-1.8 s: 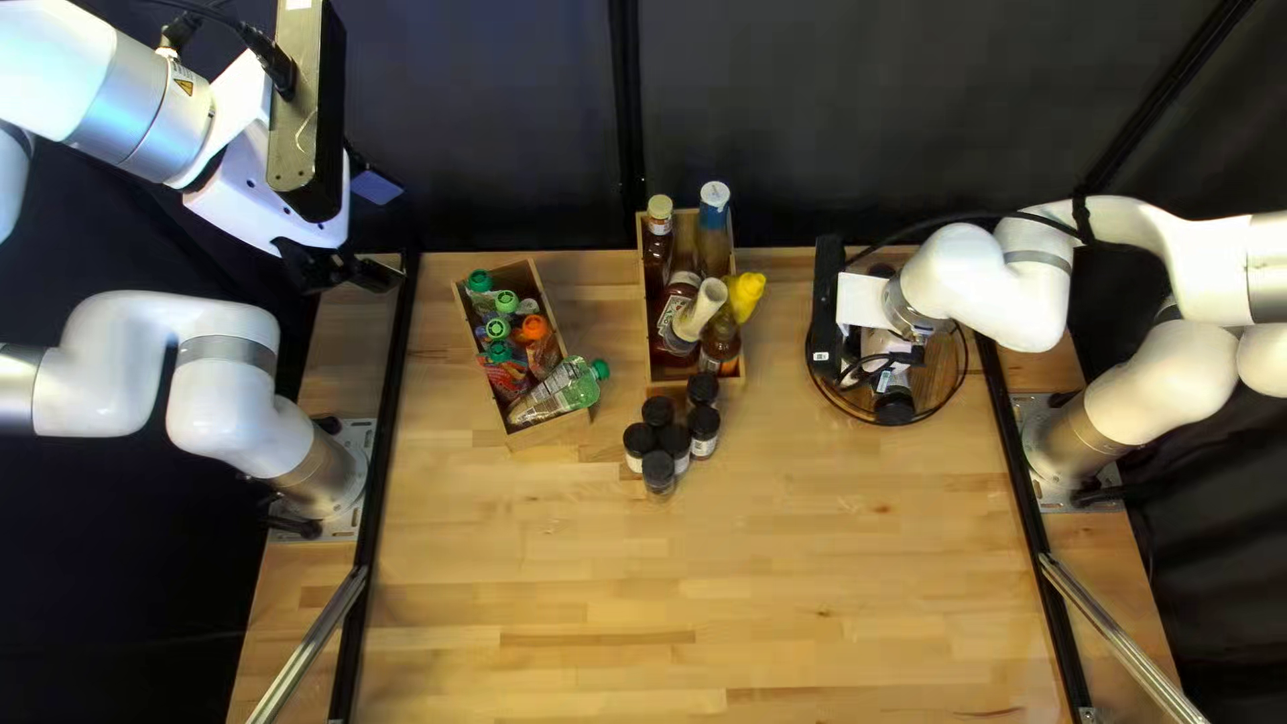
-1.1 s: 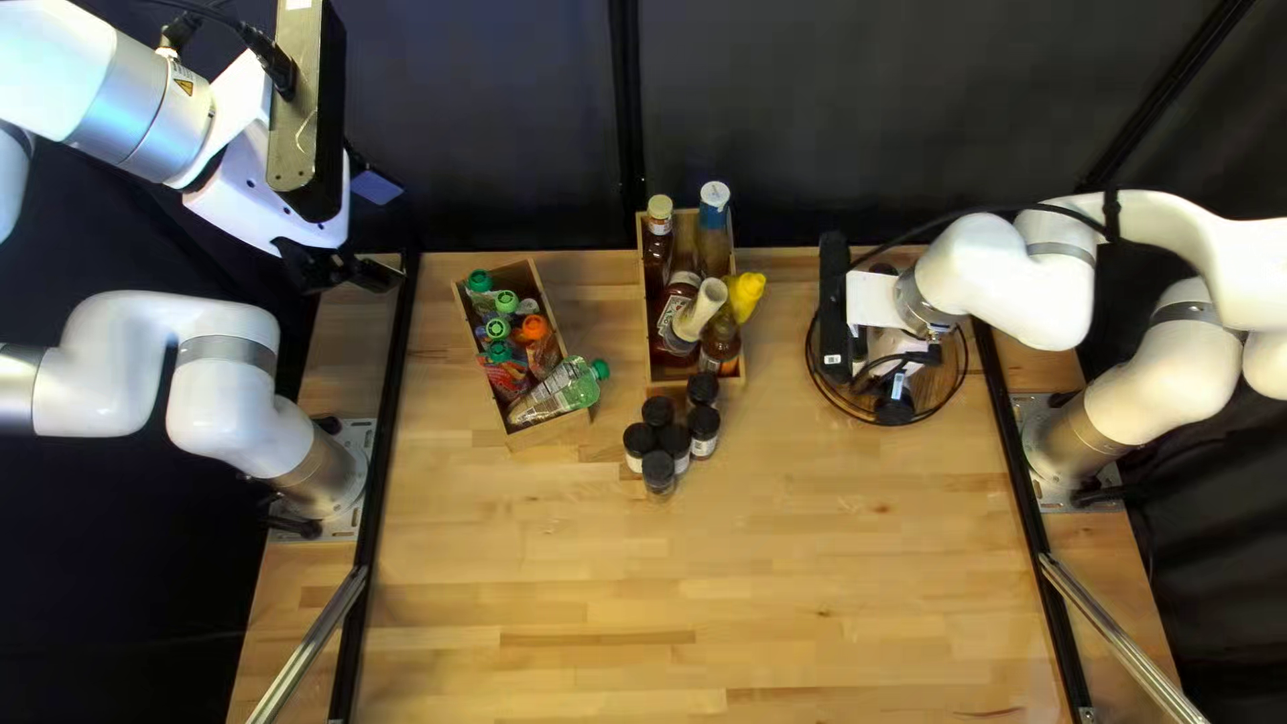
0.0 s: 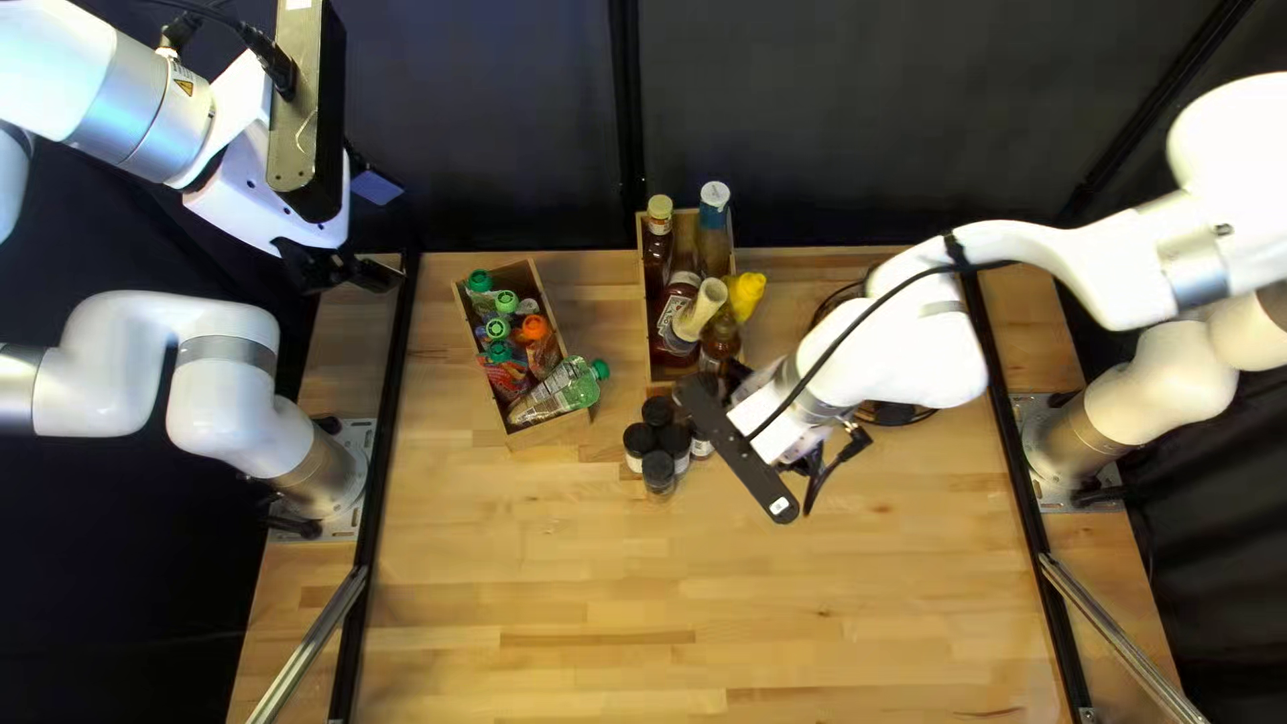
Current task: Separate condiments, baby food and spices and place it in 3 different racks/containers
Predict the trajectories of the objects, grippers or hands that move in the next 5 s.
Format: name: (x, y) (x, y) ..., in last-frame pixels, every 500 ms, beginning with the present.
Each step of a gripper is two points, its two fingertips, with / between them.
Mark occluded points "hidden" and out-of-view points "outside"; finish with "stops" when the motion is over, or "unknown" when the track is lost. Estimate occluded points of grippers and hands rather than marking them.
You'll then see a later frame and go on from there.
black-capped orange spice jar: hidden hidden hidden hidden hidden hidden hidden (836, 335) (900, 297) (921, 288) (918, 290)
robot's right gripper: (774, 460)/(727, 405) (750, 414)/(696, 372) (743, 400)/(684, 371) (737, 398)/(676, 379) (703, 388)/(701, 387) (712, 383)/(712, 383) (775, 362)/(775, 362) (861, 298)/(861, 298) (930, 265)/(930, 265) (941, 266)/(941, 266) (933, 277)/(933, 277)

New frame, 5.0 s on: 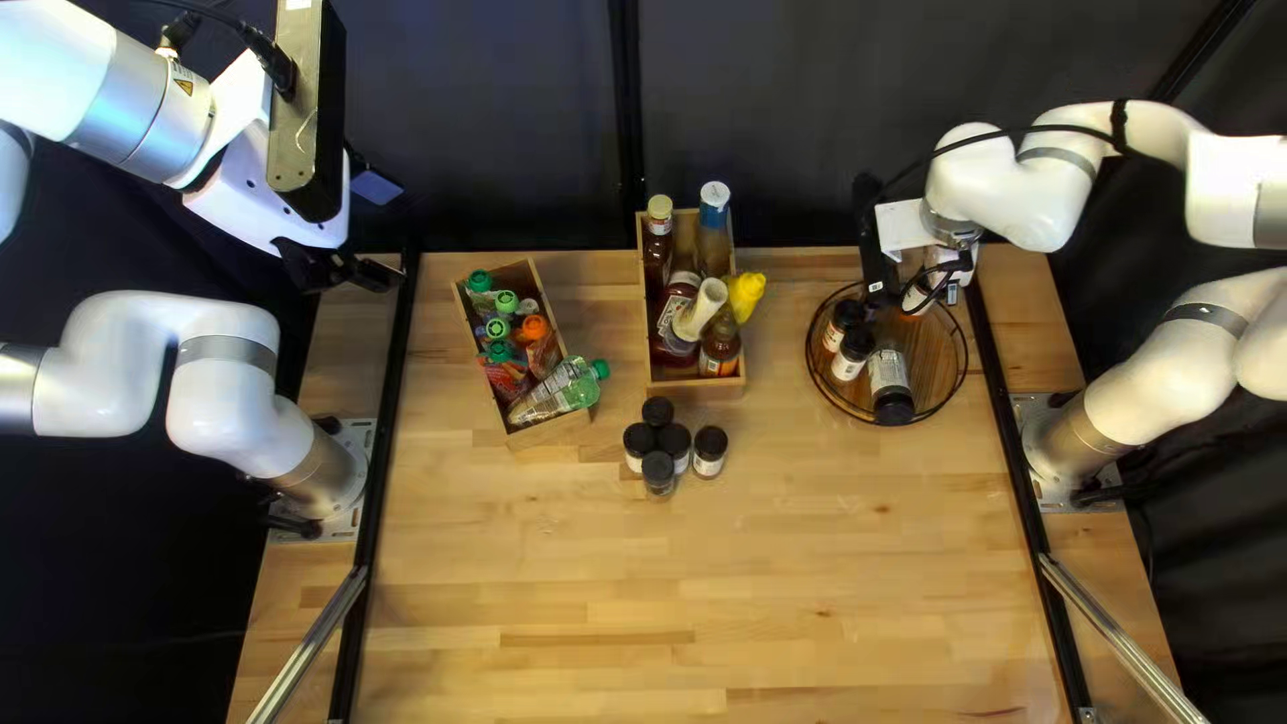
black-capped pale spice jar: (710, 450) (710, 450) (710, 450) (710, 450) (710, 450) (710, 450) (710, 450) (710, 450) (736, 435) (776, 410) (816, 386)
robot's right gripper: (934, 277)/(934, 277) (932, 307)/(921, 259) (940, 309)/(926, 253) (924, 314)/(905, 254) (851, 388)/(824, 324) (772, 443)/(764, 375) (746, 461)/(742, 394) (731, 472)/(726, 407) (714, 450)/(712, 433) (723, 440)/(723, 440) (822, 371)/(822, 371)

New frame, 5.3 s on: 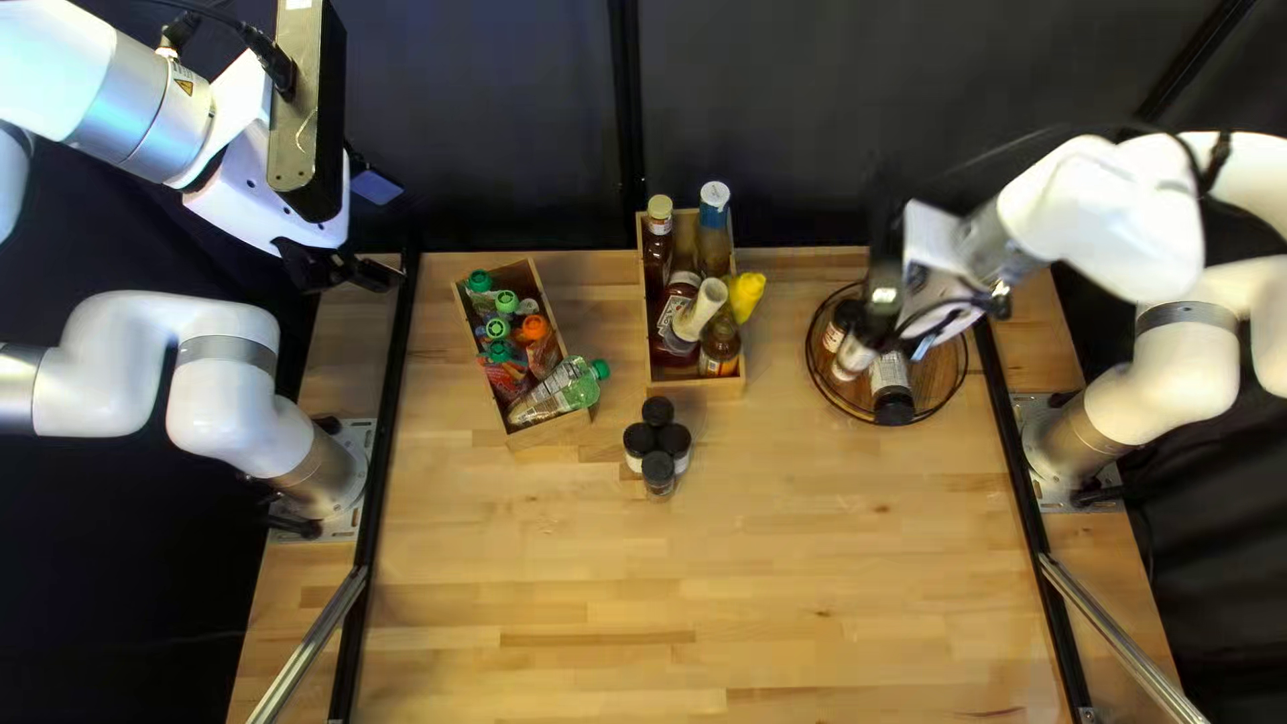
black-capped pale spice jar: (861, 346) (916, 313) (941, 312) (930, 321) stops
robot's right gripper: (879, 320)/(879, 320) (928, 293)/(928, 293) (954, 297)/(954, 297) (940, 307)/(940, 307) (927, 332)/(945, 289) (926, 330)/(943, 276) (847, 371)/(843, 303) (813, 404)/(781, 327) (804, 402)/(773, 326) (743, 437)/(727, 363) (724, 464)/(714, 396)

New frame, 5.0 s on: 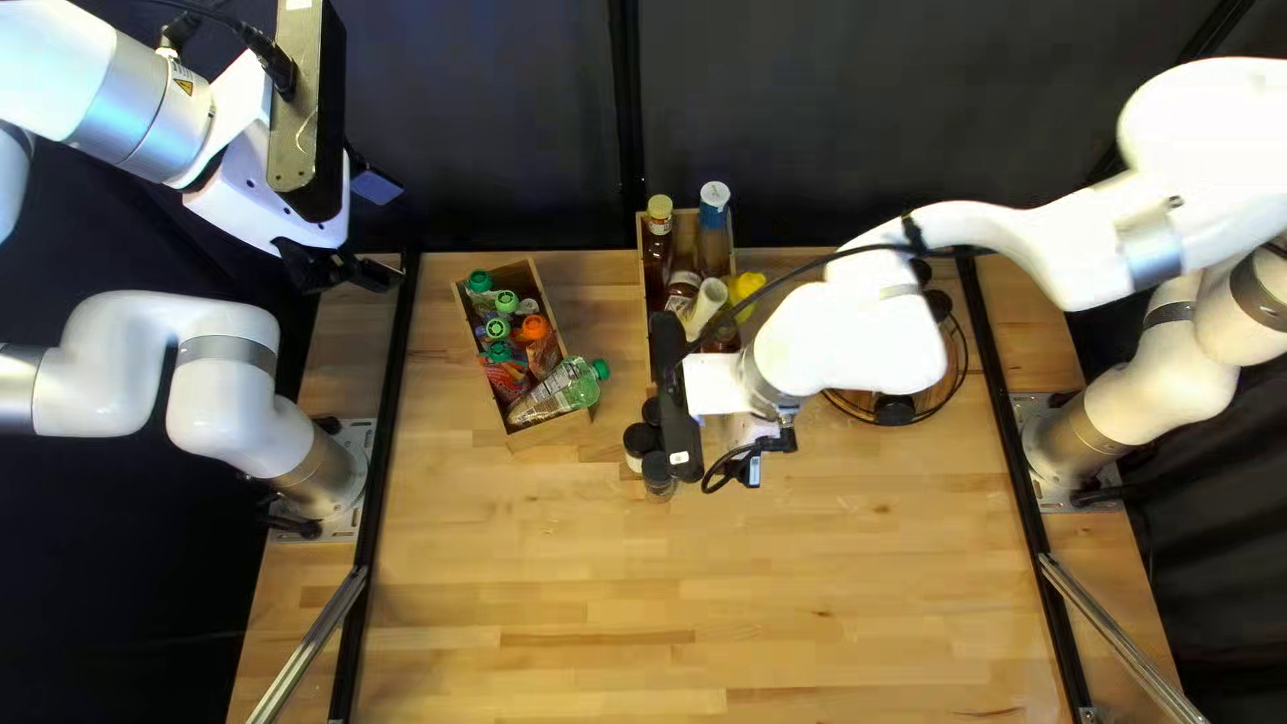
black-capped white-label spice jar: hidden hidden hidden hidden hidden (715, 438) (831, 390) (896, 365) (929, 355) stops
robot's right gripper: (725, 464)/(715, 395) (706, 470)/(700, 406) (692, 472)/(687, 409) (681, 457)/(679, 424) (682, 441)/(682, 440) (746, 418)/(746, 418) (849, 368)/(849, 368) (931, 327)/(931, 327) (946, 332)/(946, 332) (938, 346)/(938, 346) (936, 375)/(942, 323)

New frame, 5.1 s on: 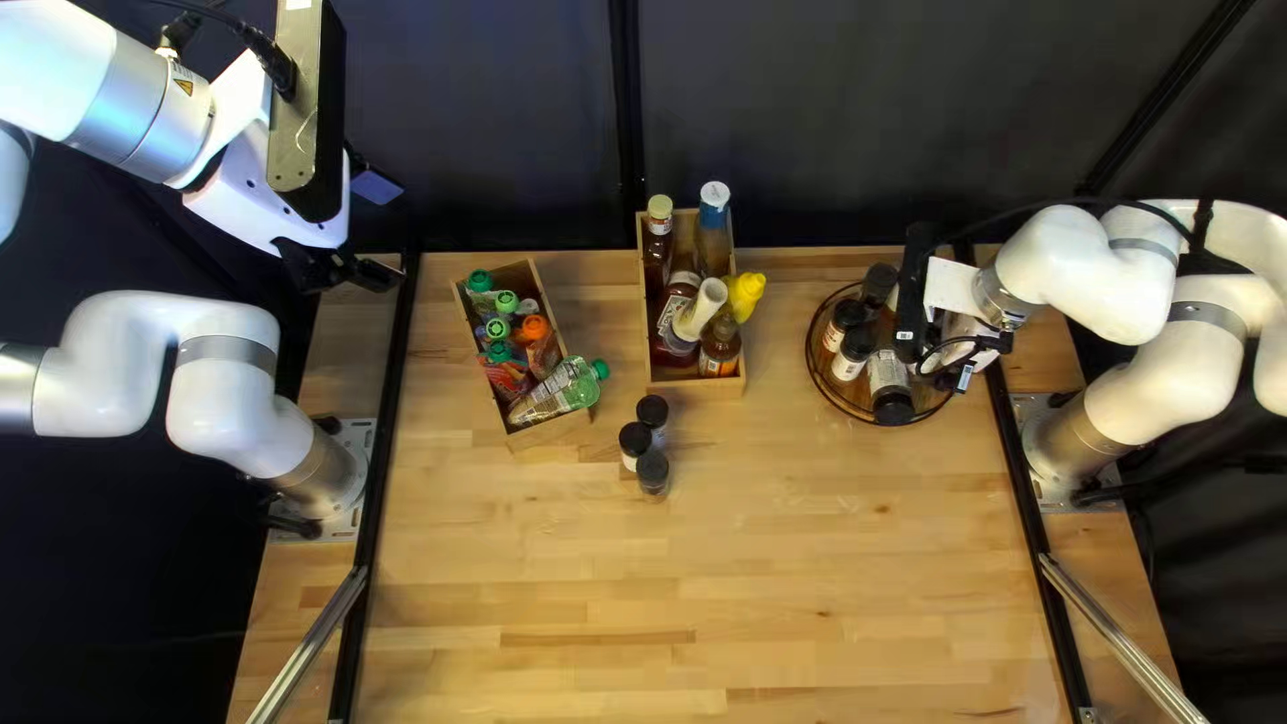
black-capped white-label spice jar: (651, 422) (651, 422) (651, 422) hidden hidden hidden hidden hidden hidden (820, 338) (866, 312)
robot's right gripper: (937, 377)/(943, 322) (929, 379)/(932, 318) (850, 449)/(836, 377) (771, 487)/(729, 423) (717, 425)/(663, 381) (694, 419)/(640, 382) (683, 424)/(629, 390) (656, 409)/(656, 409) (716, 388)/(716, 388) (840, 307)/(840, 307) (911, 261)/(911, 261)

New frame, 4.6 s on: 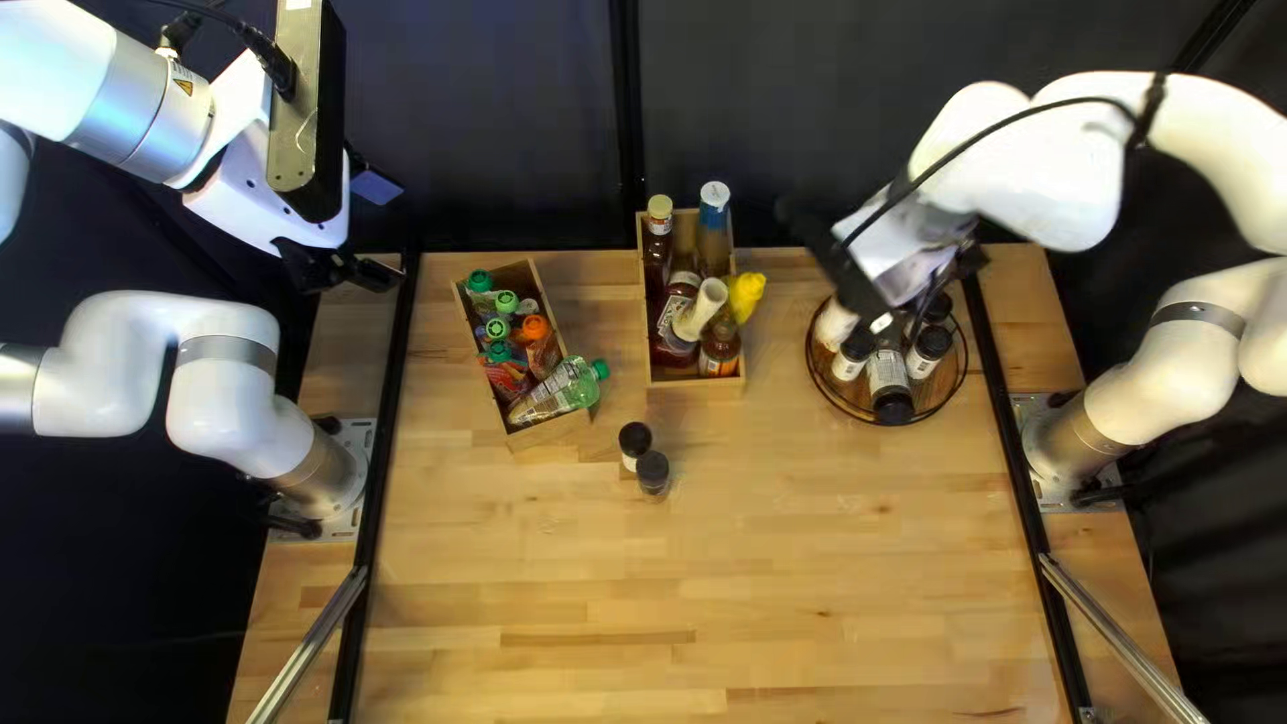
black-capped white-label spice jar: (839, 320) (873, 311) (898, 305) (896, 311) (895, 312) (895, 312) hidden hidden (895, 312) (895, 312) hidden
robot's right gripper: (862, 288)/(862, 288) (915, 265)/(915, 265) (917, 283)/(917, 283) (917, 290)/(917, 290) (927, 323)/(907, 265) (926, 328)/(902, 267) (861, 391)/(830, 325) (756, 474)/(753, 406) (691, 495)/(713, 432) (666, 496)/(693, 434) (650, 492)/(669, 445)

